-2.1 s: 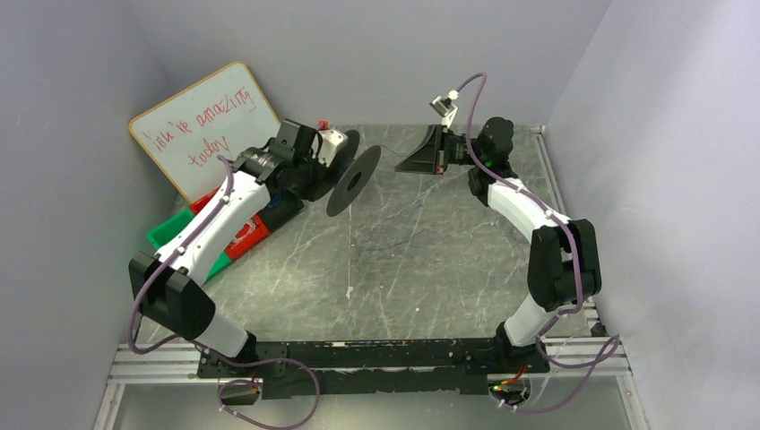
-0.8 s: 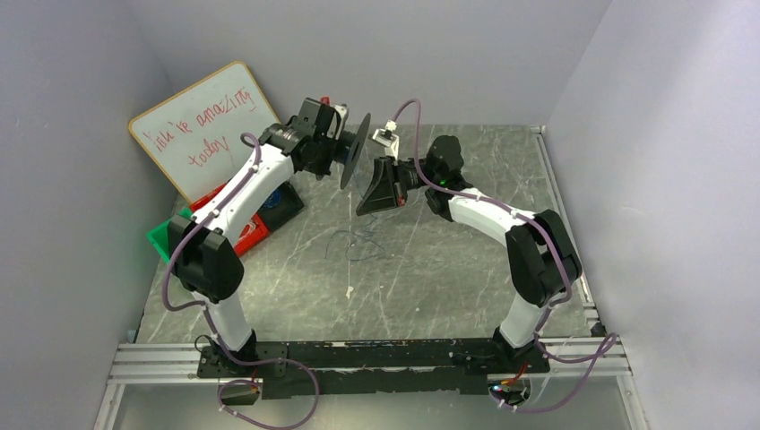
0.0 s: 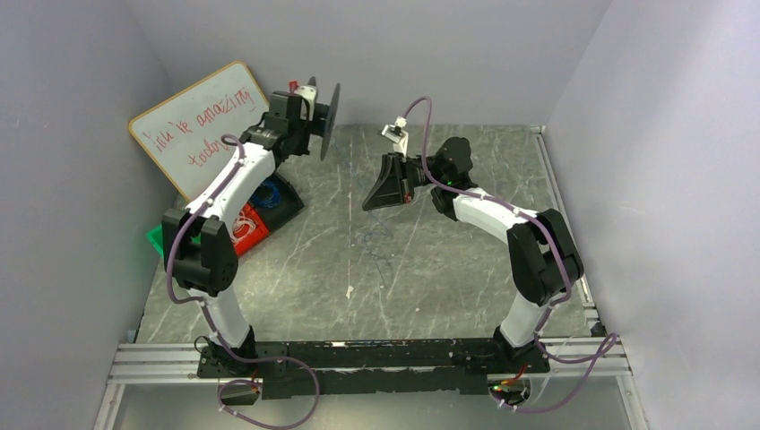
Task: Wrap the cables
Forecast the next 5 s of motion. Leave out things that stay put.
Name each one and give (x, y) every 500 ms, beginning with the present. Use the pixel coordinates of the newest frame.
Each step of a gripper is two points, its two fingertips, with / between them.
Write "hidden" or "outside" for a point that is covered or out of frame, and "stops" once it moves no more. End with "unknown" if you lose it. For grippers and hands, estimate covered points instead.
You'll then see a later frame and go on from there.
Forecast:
dark grey spool: (319, 119) (329, 92) (336, 87) (341, 106) (332, 87) (302, 47) (307, 48) (357, 95) (374, 150) (366, 168) (374, 121)
thin blue cable: (368, 222) (370, 207) (379, 213) (375, 216) (370, 202) (348, 190) (357, 181) (396, 174) (409, 175) (415, 170) (390, 161)
robot's left gripper: (301, 144)/(301, 144) (306, 119)/(306, 119) (312, 112)/(312, 112) (329, 149)/(330, 149) (311, 106)/(311, 106) (286, 75)/(287, 75) (300, 80)/(300, 80) (349, 132)/(349, 132) (354, 180)/(355, 181) (338, 183)/(338, 183) (344, 139)/(344, 139)
robot's right gripper: (363, 208)/(362, 208) (367, 204)/(367, 204) (369, 203)/(368, 202) (371, 201)/(371, 201) (370, 206)/(369, 205) (357, 225)/(357, 224) (365, 213)/(365, 213) (417, 173)/(417, 173) (428, 163)/(428, 163) (431, 147)/(431, 147) (396, 161)/(396, 161)

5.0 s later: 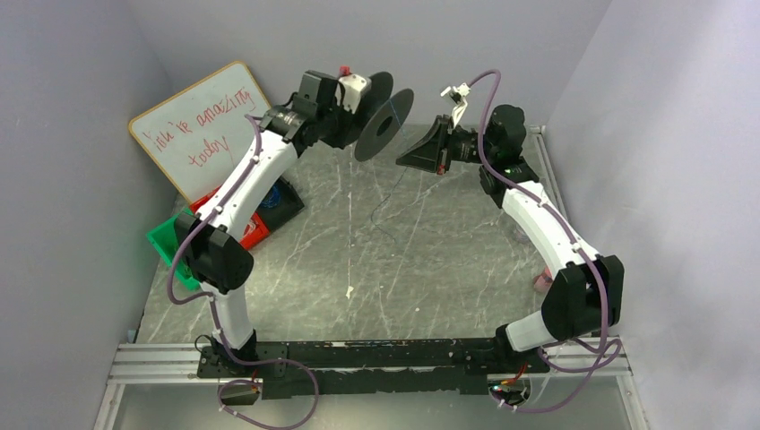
dark grey spool: (375, 116) (367, 118) (349, 108) (334, 84) (321, 67) (338, 85) (347, 123) (354, 162) (360, 184) (359, 176) (354, 173)
thin blue cable: (387, 160) (384, 167) (369, 169) (353, 162) (345, 156) (369, 156) (381, 165) (386, 179) (388, 184) (381, 176) (372, 176)
robot's left gripper: (344, 135)/(344, 135) (339, 129)/(339, 129) (318, 137)/(318, 137) (307, 112)/(307, 112) (303, 102)/(303, 102) (323, 116)/(323, 116) (325, 158)/(325, 158) (317, 177)/(317, 177) (326, 195)/(326, 195) (325, 186)/(325, 186) (323, 185)/(323, 185)
robot's right gripper: (396, 161)/(396, 161) (377, 164)/(377, 164) (346, 194)/(346, 194) (339, 208)/(339, 208) (337, 216)/(337, 216) (360, 207)/(360, 207) (390, 195)/(390, 195) (405, 184)/(405, 184) (407, 178)/(407, 178) (409, 173)/(409, 173) (386, 192)/(386, 192)

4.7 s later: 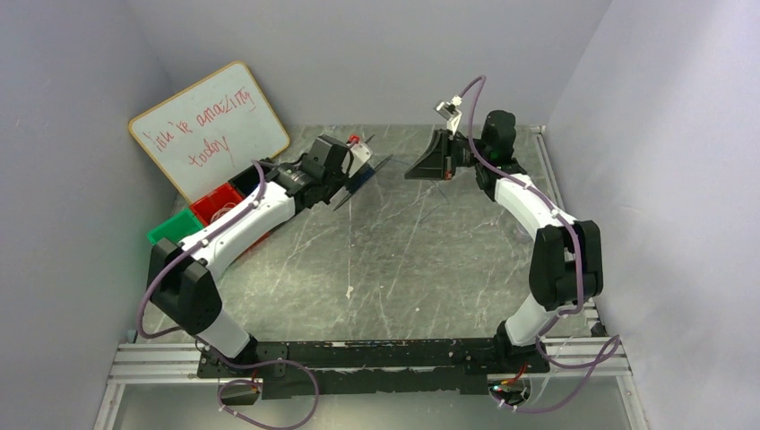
dark grey spool: (356, 173) (348, 161) (330, 136) (316, 120) (324, 120) (343, 142) (361, 163) (373, 179) (382, 191) (368, 174) (350, 150)
thin blue cable: (378, 173) (364, 170) (345, 156) (332, 146) (340, 142) (355, 154) (370, 168) (381, 181) (388, 190) (375, 174) (360, 153)
robot's left gripper: (322, 184)/(323, 184) (323, 179)/(323, 179) (311, 162)/(311, 162) (301, 153)/(301, 153) (313, 155)/(313, 155) (322, 173)/(322, 173) (335, 190)/(335, 190) (344, 195)/(344, 195) (349, 201)/(350, 201) (340, 194)/(341, 194) (330, 174)/(330, 174)
robot's right gripper: (404, 176)/(404, 176) (372, 207)/(372, 207) (357, 227)/(357, 227) (357, 228)/(357, 228) (371, 210)/(371, 210) (386, 188)/(386, 188) (393, 177)/(393, 177) (404, 171)/(404, 171) (405, 174)/(405, 174) (408, 173)/(408, 174) (412, 168)/(412, 169)

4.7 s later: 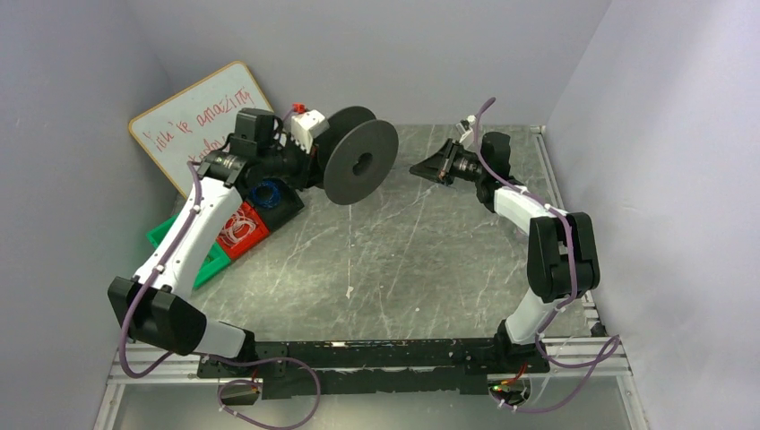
dark grey spool: (353, 154) (347, 146) (343, 140) (346, 143) (371, 190) (379, 202) (382, 207) (385, 213) (387, 217) stops
thin blue cable: (362, 157) (358, 150) (355, 146) (357, 148) (377, 189) (382, 203) (385, 208) (387, 213) stops
robot's left gripper: (328, 178)/(328, 178) (324, 170)/(324, 170) (321, 168)/(321, 168) (320, 168)/(320, 168) (347, 212)/(347, 212) (343, 211)/(343, 211) (348, 208)/(348, 208) (351, 220)/(351, 221) (358, 225)/(358, 226) (357, 231)/(358, 231) (350, 221)/(350, 222)
robot's right gripper: (411, 169)/(412, 169) (412, 168)/(413, 168) (412, 171)/(413, 172) (414, 170)/(414, 170) (419, 170)/(419, 170) (418, 160)/(418, 160) (412, 161)/(412, 161) (394, 174)/(394, 174) (395, 182)/(395, 182) (393, 192)/(393, 192) (385, 202)/(385, 200)

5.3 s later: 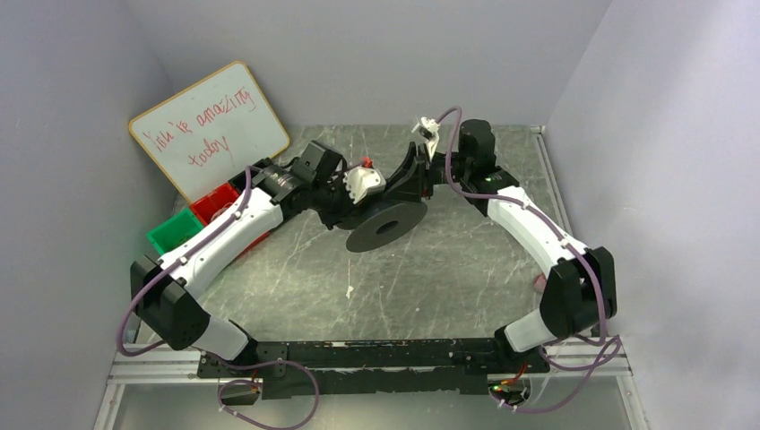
dark grey spool: (382, 216) (382, 218) (382, 220) (368, 188) (339, 152) (335, 140) (337, 137) (340, 138) (343, 139) (344, 141) (354, 165)
thin blue cable: (384, 215) (384, 217) (384, 219) (369, 188) (339, 153) (335, 142) (337, 139) (340, 140) (343, 142) (344, 143) (355, 166)
robot's left gripper: (349, 219)/(349, 219) (351, 218)/(351, 218) (350, 221)/(351, 222) (344, 207)/(344, 207) (318, 172)/(318, 172) (315, 161)/(315, 161) (322, 162)/(322, 162) (325, 164)/(325, 164) (328, 165)/(328, 165) (329, 166)/(329, 166) (335, 181)/(335, 181)
robot's right gripper: (382, 196)/(381, 189) (389, 194)/(390, 181) (396, 191)/(398, 177) (423, 179)/(426, 163) (391, 209)/(393, 200) (378, 191)/(381, 193) (372, 184)/(375, 187) (370, 180)/(372, 183) (373, 178)/(374, 180) (374, 178)/(374, 178) (396, 157)/(396, 157)

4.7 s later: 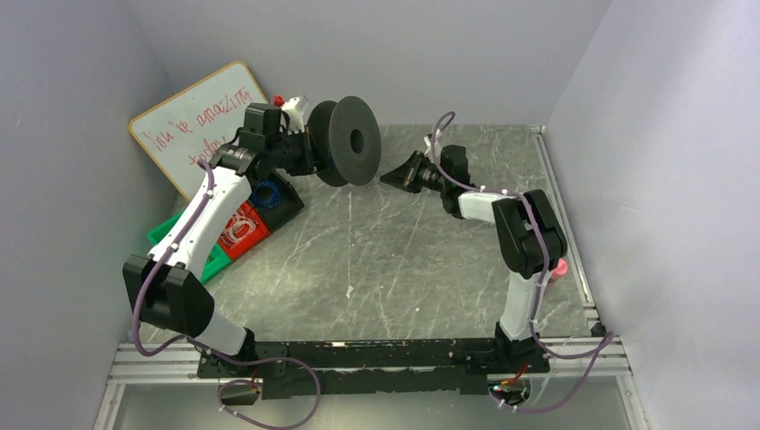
dark grey spool: (344, 141) (359, 177) (366, 204) (368, 216) (365, 222) (365, 224) (364, 224) (364, 221) stops
thin blue cable: (344, 144) (360, 178) (368, 203) (369, 217) stops
robot's left gripper: (328, 167)/(328, 167) (337, 191)/(338, 191) (337, 209)/(337, 209) stops
robot's right gripper: (381, 177)/(381, 177) (400, 158)/(400, 158) (420, 158)/(420, 158) (416, 189)/(416, 189) (402, 218)/(402, 218) (396, 224)/(396, 224) (394, 221)/(394, 221) (397, 212)/(397, 212) (397, 220)/(397, 220) (394, 215)/(394, 215) (393, 206)/(393, 206)

